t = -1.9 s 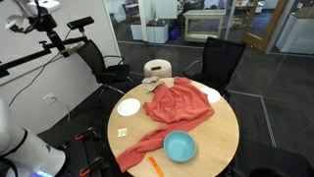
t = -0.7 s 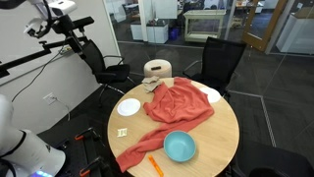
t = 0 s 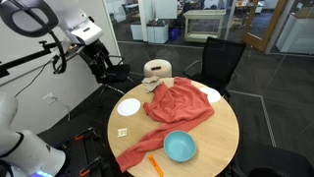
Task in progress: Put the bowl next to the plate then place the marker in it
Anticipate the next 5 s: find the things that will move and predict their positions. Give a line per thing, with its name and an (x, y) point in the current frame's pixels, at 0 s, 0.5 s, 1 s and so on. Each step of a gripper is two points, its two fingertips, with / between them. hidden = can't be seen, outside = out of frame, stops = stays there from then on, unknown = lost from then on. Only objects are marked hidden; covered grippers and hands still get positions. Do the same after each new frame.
gripper: (109, 79)/(111, 66) (120, 100)/(126, 84) (131, 117)/(140, 99) (140, 135)/(152, 118) (141, 141)/(154, 124) (143, 143)/(156, 126) (154, 148)/(166, 133) (162, 154)/(173, 142) (163, 160)/(175, 149) (165, 162)/(173, 154) (169, 160)/(171, 158)

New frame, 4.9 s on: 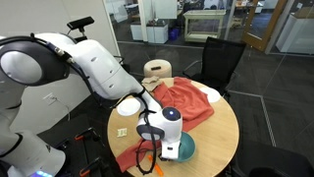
teal bowl: (180, 147) (187, 139) (184, 128) (163, 119) (146, 114) (137, 111) (127, 108) (127, 109) (129, 111) (132, 114) (134, 116)
gripper: (169, 160)/(172, 157) (176, 153)/(176, 152) (175, 139)/(176, 138) (155, 131)/(156, 130) (138, 124)/(139, 123) (131, 116)/(131, 115) (128, 118)/(128, 118) (130, 121)/(130, 120) (135, 121)/(135, 120) (141, 121)/(141, 120) (144, 122)/(143, 122)

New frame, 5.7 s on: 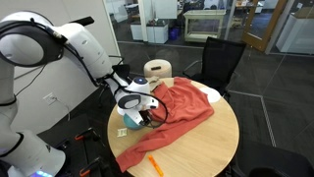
gripper: (147, 125)/(143, 122) (149, 123)/(143, 115) (150, 127)/(148, 114) (152, 140)/(156, 125) (148, 149)/(159, 136) (146, 153)/(159, 144) (147, 158)/(161, 149) (148, 165)/(163, 157) (147, 173)/(161, 165) (152, 174)/(157, 171) (156, 165)/(159, 163)

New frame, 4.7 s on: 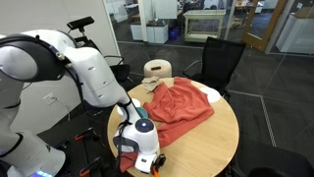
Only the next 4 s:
orange marker: (154, 168) (157, 153) (156, 128) (148, 114) (140, 109) (139, 111) (138, 113) (136, 120) (136, 120)
gripper: (153, 173)/(157, 171) (158, 157)/(161, 155) (158, 130)/(161, 128) (151, 116)/(153, 114) (144, 111)/(145, 109) (142, 112)/(143, 110) (141, 115)/(142, 113) (140, 117)/(142, 110) (139, 118)/(143, 108)

